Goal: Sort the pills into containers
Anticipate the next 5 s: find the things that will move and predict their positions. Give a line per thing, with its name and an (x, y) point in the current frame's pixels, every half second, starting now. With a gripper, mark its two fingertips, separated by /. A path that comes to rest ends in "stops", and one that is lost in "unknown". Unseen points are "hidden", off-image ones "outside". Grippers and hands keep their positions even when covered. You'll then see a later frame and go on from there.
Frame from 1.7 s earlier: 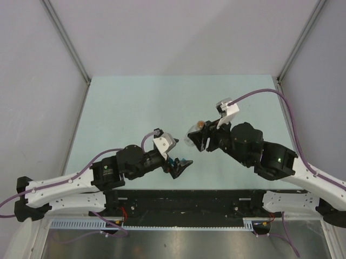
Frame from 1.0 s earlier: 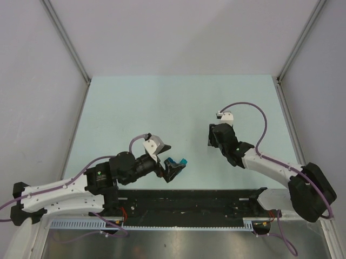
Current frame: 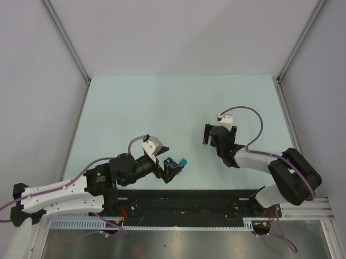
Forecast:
robot's left gripper: (170, 149)/(183, 165) (156, 138)/(173, 146) (161, 153)/(175, 158) (161, 152)/(172, 155) (162, 157)/(172, 160) (165, 159)/(173, 161) (167, 161)/(173, 163) stops
robot's right gripper: (208, 134)/(225, 135) (204, 116)/(224, 116) (196, 154)/(208, 151) (199, 159)/(206, 158) (201, 158)/(205, 158) (200, 159)/(204, 159) (199, 160)/(201, 160) (195, 162)/(195, 162) (187, 162)/(187, 162) (183, 164)/(183, 164) (180, 169)/(180, 169)

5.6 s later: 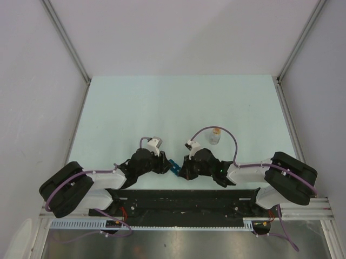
robot's right gripper: (178, 173)/(178, 173) (177, 172)/(177, 172) (178, 171)/(178, 171) (177, 170)/(177, 170) (178, 175)/(178, 175) (180, 177)/(185, 174) (179, 173)/(188, 160) (177, 175)/(184, 160) (178, 173)/(184, 162) (178, 175)/(181, 168) (180, 175)/(183, 168)

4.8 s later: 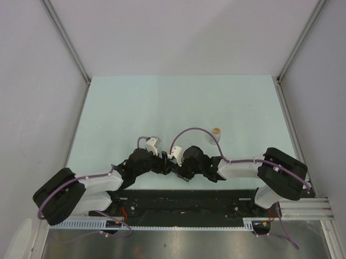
teal pill organizer: (175, 166) (178, 162) (179, 164) (179, 162) (179, 160) (181, 161) (180, 155) (178, 149) (177, 142) stops
robot's left gripper: (165, 161)/(176, 164) (159, 151)/(168, 153) (167, 152)/(173, 152) (171, 156)/(177, 155) (175, 156)/(177, 156) (176, 157)/(178, 157) (176, 155)/(178, 155) (173, 144)/(174, 143) (171, 138)/(172, 137) stops
robot's right gripper: (178, 175)/(181, 168) (182, 170)/(186, 163) (184, 174)/(187, 166) (182, 170)/(186, 162) (181, 169)/(186, 161) (179, 172)/(185, 159) (182, 164)/(191, 149) (195, 141)/(204, 140) (192, 142)/(196, 144) (185, 141)/(188, 145) (184, 143)/(186, 145)

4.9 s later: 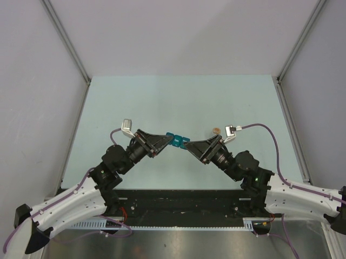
teal pill organizer: (178, 141) (178, 140) (178, 140) (178, 145) (181, 153) (186, 158) (191, 158) (191, 158) stops
robot's left gripper: (172, 138)/(172, 136) (172, 137)/(172, 135) (172, 137)/(172, 135) (171, 141)/(172, 140) (176, 150)/(179, 150) (182, 155)/(185, 155) (190, 152)/(193, 153) (189, 153)/(191, 153) (187, 153)/(190, 154) (185, 153)/(191, 155) (184, 154)/(191, 156)
robot's right gripper: (184, 143)/(186, 145) (183, 144)/(184, 145) (182, 144)/(185, 146) (200, 144)/(208, 145) (210, 151)/(222, 152) (213, 153)/(226, 155) (215, 155)/(227, 157) (215, 155)/(227, 157) (215, 156)/(227, 157) (214, 156)/(226, 158) (212, 157)/(224, 158)

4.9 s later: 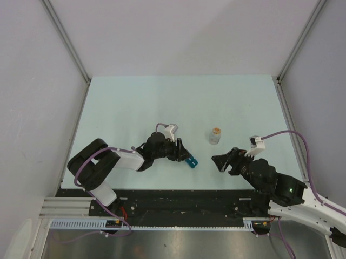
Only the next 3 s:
robot's left gripper: (185, 153)/(191, 155) (183, 155)/(191, 157) (182, 153)/(193, 156) (173, 151)/(185, 154) (161, 137)/(175, 141) (146, 147)/(162, 149) (141, 147)/(156, 148)
robot's right gripper: (213, 157)/(225, 158) (210, 158)/(223, 159) (210, 158)/(222, 159) (210, 157)/(223, 159) (214, 155)/(230, 157) (221, 140)/(241, 142) (228, 138)/(248, 141)

